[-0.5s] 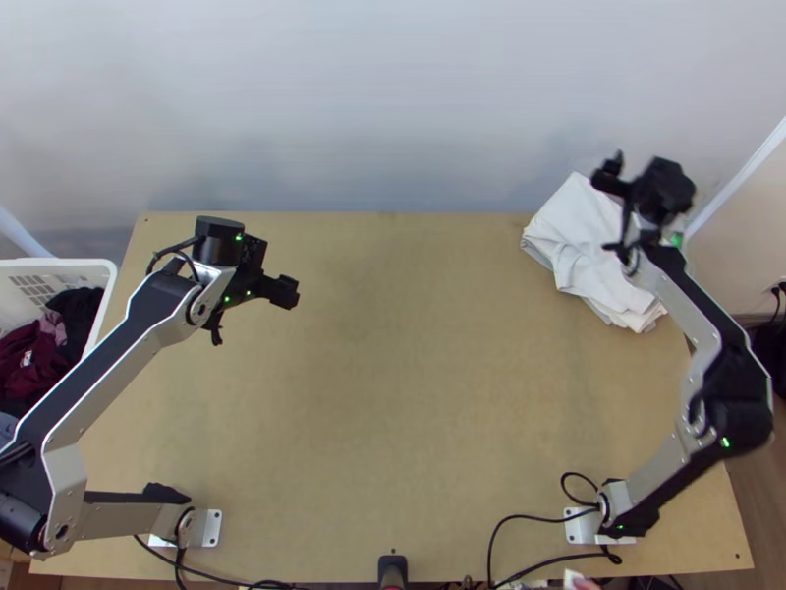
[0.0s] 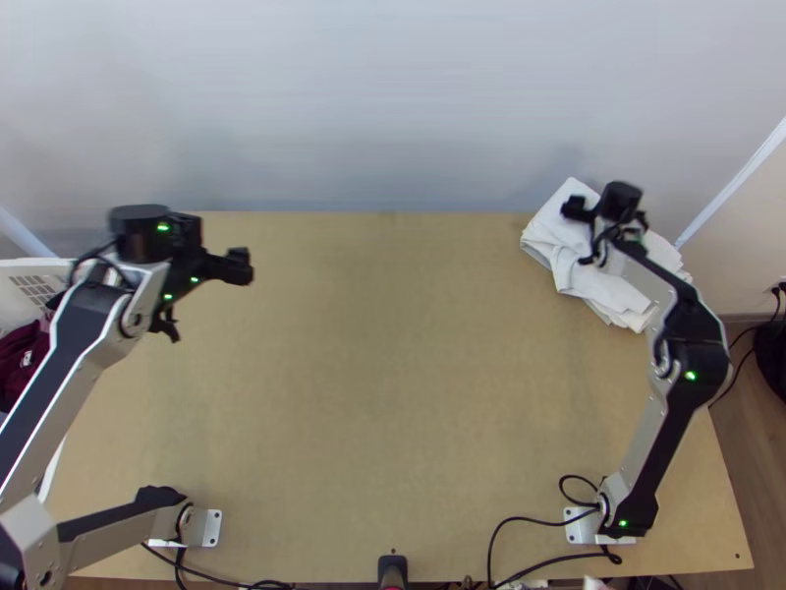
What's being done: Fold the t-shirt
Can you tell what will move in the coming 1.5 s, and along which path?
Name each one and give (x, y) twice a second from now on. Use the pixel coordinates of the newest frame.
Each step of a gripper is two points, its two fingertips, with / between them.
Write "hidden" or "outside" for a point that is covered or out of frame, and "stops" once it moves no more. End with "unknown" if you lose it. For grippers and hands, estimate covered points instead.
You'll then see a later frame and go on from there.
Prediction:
robot's left gripper: (228, 242)/(228, 242) (108, 199)/(108, 199) (94, 305)/(94, 305) (142, 347)/(142, 347)
robot's right gripper: (608, 192)/(608, 192) outside (683, 318)/(683, 318) (603, 353)/(603, 353)

